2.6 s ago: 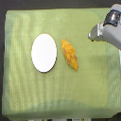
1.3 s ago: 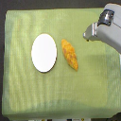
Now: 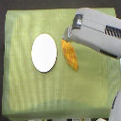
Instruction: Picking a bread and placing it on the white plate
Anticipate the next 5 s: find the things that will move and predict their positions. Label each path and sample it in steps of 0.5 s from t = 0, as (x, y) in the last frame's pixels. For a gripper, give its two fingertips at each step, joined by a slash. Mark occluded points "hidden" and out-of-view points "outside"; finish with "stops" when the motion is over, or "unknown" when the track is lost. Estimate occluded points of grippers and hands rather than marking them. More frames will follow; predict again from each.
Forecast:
golden bread loaf: (70, 54) (70, 54) (70, 54) (69, 55) (68, 55) (67, 54) (68, 52) (70, 49) (71, 47) (70, 45) (56, 46)
robot gripper: (67, 42)/(79, 42) (63, 41)/(75, 42) (62, 43)/(72, 44) (60, 44)/(70, 45) (59, 46)/(68, 46) (58, 45)/(67, 46) (61, 43)/(68, 43) (63, 41)/(70, 42) (65, 39)/(72, 39) (63, 36)/(71, 37) (49, 37)/(57, 37)

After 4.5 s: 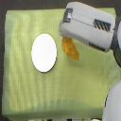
golden bread loaf: (70, 45) (56, 46) (48, 46) (46, 47) (40, 48) (37, 50) stops
robot gripper: (63, 36)/(71, 37) (49, 37)/(57, 37) (40, 37)/(48, 38) (38, 37)/(46, 38) (37, 39)/(46, 40) (34, 39)/(45, 40) (37, 35)/(50, 36) (42, 26)/(58, 28) (53, 26)/(69, 28) (69, 26)/(85, 28) (80, 26)/(97, 28)

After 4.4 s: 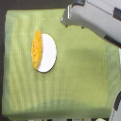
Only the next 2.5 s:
robot gripper: (67, 26)/(83, 28) (78, 26)/(94, 28) (90, 26)/(106, 28) (97, 27)/(114, 28) (100, 29)/(117, 30) (98, 35)/(115, 36)

